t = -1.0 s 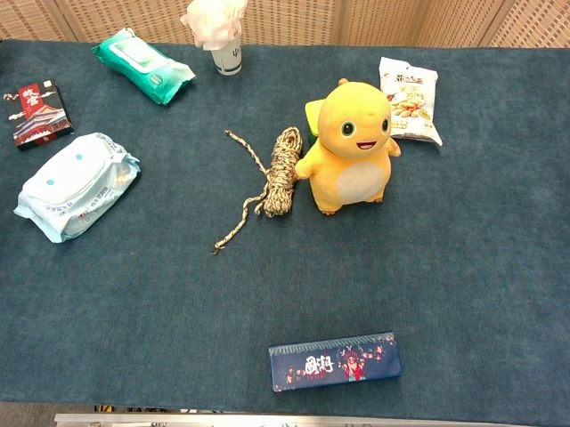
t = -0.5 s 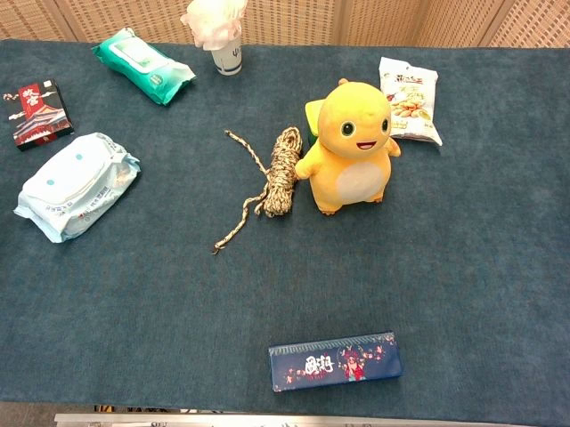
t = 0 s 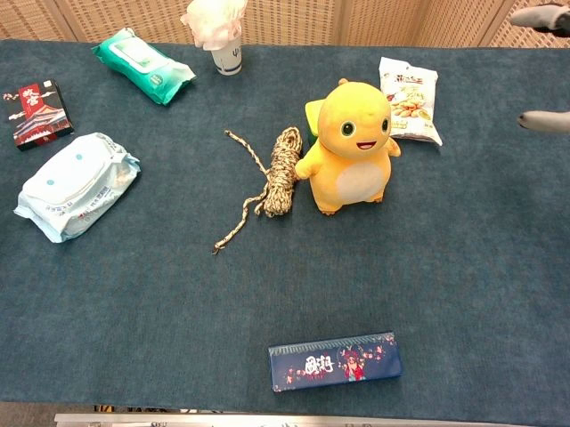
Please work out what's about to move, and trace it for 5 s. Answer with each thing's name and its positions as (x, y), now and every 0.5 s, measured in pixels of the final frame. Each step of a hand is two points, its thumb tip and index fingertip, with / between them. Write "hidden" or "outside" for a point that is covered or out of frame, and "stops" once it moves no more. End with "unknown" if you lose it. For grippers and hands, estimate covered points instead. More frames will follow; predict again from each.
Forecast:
yellow plush dinosaur toy: (351, 148) (351, 148) (351, 148) (352, 149) (362, 143) (352, 146) (351, 148) (353, 148) (351, 148) (350, 149) (355, 146)
five-fingered robot hand: (519, 120)/(510, 19) (411, 71)/(366, 39) (323, 108)/(291, 69) (318, 130)/(296, 92) (342, 115)/(324, 73) (335, 97)/(310, 48) (317, 127)/(293, 77) (327, 130)/(308, 80) (326, 120)/(302, 64) (320, 131)/(296, 76) (327, 128)/(308, 78)

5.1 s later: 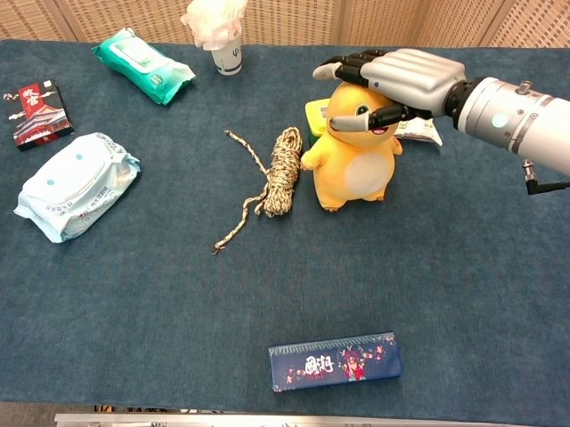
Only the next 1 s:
five-fingered robot hand: (330, 124)/(313, 75) (350, 89)/(336, 37) (471, 104)/(462, 9)

